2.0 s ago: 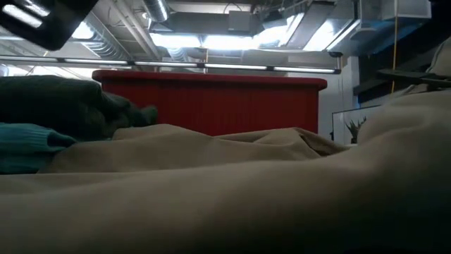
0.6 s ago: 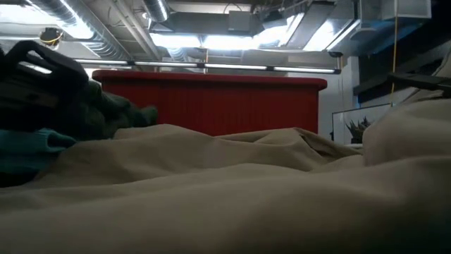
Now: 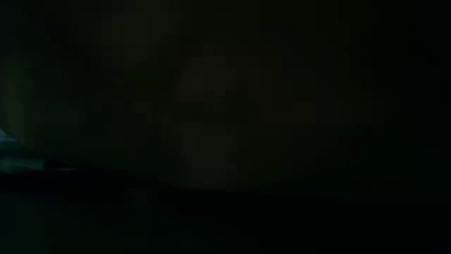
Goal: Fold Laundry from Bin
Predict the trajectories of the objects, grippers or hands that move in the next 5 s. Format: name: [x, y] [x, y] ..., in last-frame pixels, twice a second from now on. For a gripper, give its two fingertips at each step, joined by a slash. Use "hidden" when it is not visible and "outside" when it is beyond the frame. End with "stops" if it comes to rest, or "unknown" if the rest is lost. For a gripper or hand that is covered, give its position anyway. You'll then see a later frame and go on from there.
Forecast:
khaki pants: [236, 95] [264, 92] [282, 99] [300, 106] [300, 119] [310, 134] [312, 140] [307, 153] [307, 154] [310, 160] [314, 165]
left gripper: outside outside outside [223, 47]/[216, 48] [219, 73]/[214, 73] [223, 99]/[218, 99] [222, 102]/[216, 102] [223, 101]/[212, 99] [224, 107]/[213, 107] [209, 136]/[198, 137] [193, 165]/[183, 167]
right gripper: outside outside outside outside outside [440, 94]/[447, 94] [439, 95]/[449, 96] [427, 100]/[447, 103] [427, 104]/[446, 109] [435, 130]/[448, 133] [443, 157]/[450, 157]

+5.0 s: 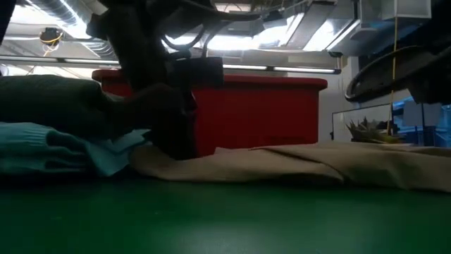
khaki pants: [314, 165] [264, 171] [229, 174] [229, 173] [229, 173] [226, 190] [214, 150] [209, 140] [239, 155] [248, 155] [249, 150]
left gripper: [193, 165]/[183, 167] [171, 169]/[156, 171] [149, 176]/[130, 176] [227, 97]/[221, 101] [223, 148]/[216, 150] [212, 163]/[199, 165] [191, 177]/[174, 178] [195, 160]/[178, 160] [203, 155]/[188, 158] [194, 165]/[179, 168] [182, 178]/[165, 179]
right gripper: [443, 157]/[450, 157] outside [447, 161]/[450, 162] [438, 106]/[448, 107] [447, 152]/[450, 152] [430, 161]/[443, 163] outside [356, 134]/[373, 134] [342, 140]/[359, 140] outside outside

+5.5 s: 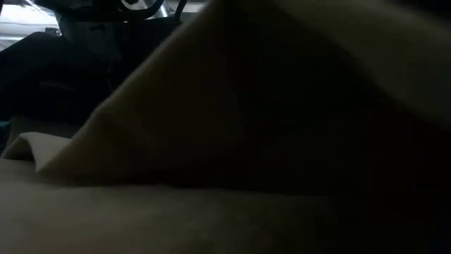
khaki pants: [250, 145] [250, 167] [250, 189] [250, 197] stops
left gripper: [169, 190]/[151, 190] [185, 175]/[171, 176] [201, 160]/[190, 161] [213, 137]/[203, 141] [222, 109]/[212, 116] [231, 80]/[222, 92] [235, 70]/[226, 83] [237, 70]/[228, 83] [237, 71]/[228, 83] [237, 71]/[228, 84] [219, 63]/[210, 77]

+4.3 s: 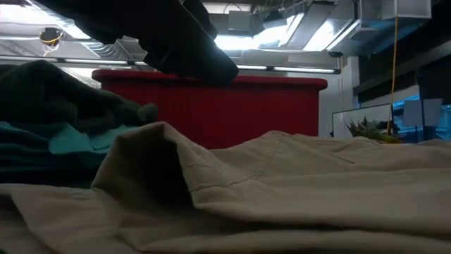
khaki pants: [250, 195] [250, 195] [250, 195] [250, 195] [259, 170] [274, 129] [289, 88] [289, 94] [297, 99] [322, 97] [334, 112]
left gripper: [237, 71]/[228, 84] [236, 71]/[228, 84] [192, 51]/[183, 66] [120, 126]/[156, 74] outside outside outside outside outside [234, 24]/[228, 27] [237, 53]/[231, 56]

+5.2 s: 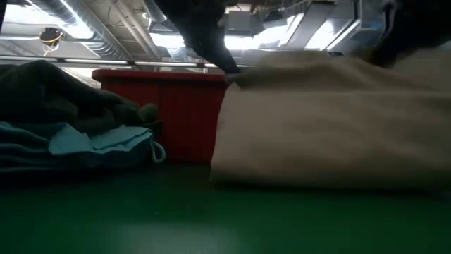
khaki pants: [335, 123] [335, 143] [336, 146] [338, 149] [338, 150] [340, 152] [345, 157] [345, 157] [345, 157] [345, 160] [345, 162]
left gripper: [240, 73]/[233, 75] [235, 99]/[230, 100] [237, 98]/[229, 99] [239, 98]/[229, 98] [243, 103]/[236, 105] [245, 141]/[238, 142] [240, 149]/[234, 150] [242, 119]/[237, 121] [254, 100]/[249, 104] [256, 132]/[251, 135] [259, 165]/[253, 167]
right gripper: [369, 65]/[379, 68] [368, 104]/[378, 107] [367, 112]/[382, 113] [367, 119]/[387, 120] [352, 106]/[362, 108] [365, 134]/[376, 136] [381, 143]/[390, 145] [374, 116]/[382, 115] [402, 111]/[412, 110] [421, 133]/[431, 133] [441, 155]/[450, 157]

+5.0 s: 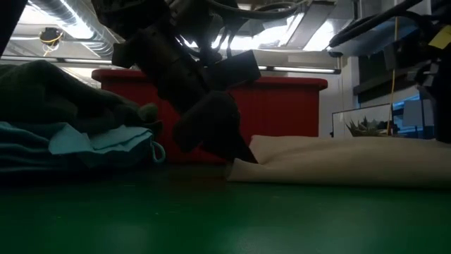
khaki pants: [345, 162] [346, 161] [345, 158] [345, 158] [339, 161] [332, 162] [331, 162] [331, 162] [331, 162] [338, 152] [310, 155]
left gripper: [259, 165]/[253, 167] [257, 159]/[252, 161] [256, 134]/[244, 137] [251, 62]/[207, 65] [192, 30]/[178, 29] [179, 25]/[174, 25] [179, 26]/[174, 26] [198, 65]/[192, 66] [245, 162]/[237, 167] [214, 159]/[205, 167] [205, 126]/[200, 129]
right gripper: [441, 155]/[450, 157] [441, 138]/[449, 140] [417, 106]/[436, 110] [390, 113]/[404, 119] [383, 141]/[408, 148] [336, 91]/[343, 116] [356, 81]/[363, 96] [395, 101]/[406, 105] [433, 145]/[448, 148] [384, 93]/[393, 97] [412, 122]/[444, 106]

